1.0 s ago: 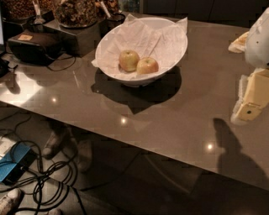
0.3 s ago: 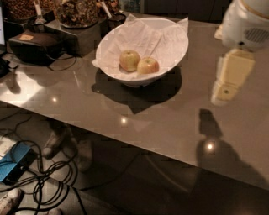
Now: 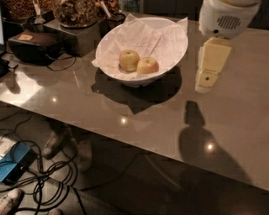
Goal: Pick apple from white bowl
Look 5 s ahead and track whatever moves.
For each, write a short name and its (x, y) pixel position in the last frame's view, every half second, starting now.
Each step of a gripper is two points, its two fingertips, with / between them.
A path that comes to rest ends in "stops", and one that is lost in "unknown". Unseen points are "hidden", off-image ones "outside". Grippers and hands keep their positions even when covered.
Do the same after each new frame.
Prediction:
robot gripper with yellow fingers: (202, 91)/(203, 66) (195, 86)/(197, 63) (165, 67)/(169, 47) (163, 67)/(167, 47) (156, 67)/(159, 48) (149, 65)/(154, 48) (148, 64)/(153, 48) (145, 65)/(151, 50) (143, 69)/(149, 54) (144, 71)/(149, 56) (144, 72)/(149, 58)

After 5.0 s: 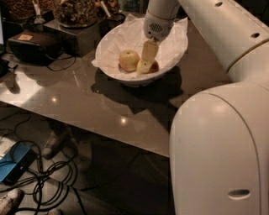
yellow-red apple: (148, 67) (148, 67) (148, 67) (148, 67) (148, 67) (148, 67) (146, 65) (142, 60) (134, 54) (133, 52) (133, 50)
robot gripper with yellow fingers: (144, 72)/(149, 58) (144, 74)/(149, 60) (145, 77)/(150, 63) (145, 78)/(150, 65) (143, 76)/(149, 64) (144, 76)/(149, 64) (142, 76)/(148, 63) (139, 74)/(144, 59) (132, 71)/(137, 55) (132, 70)/(136, 53) (132, 69)/(135, 50)

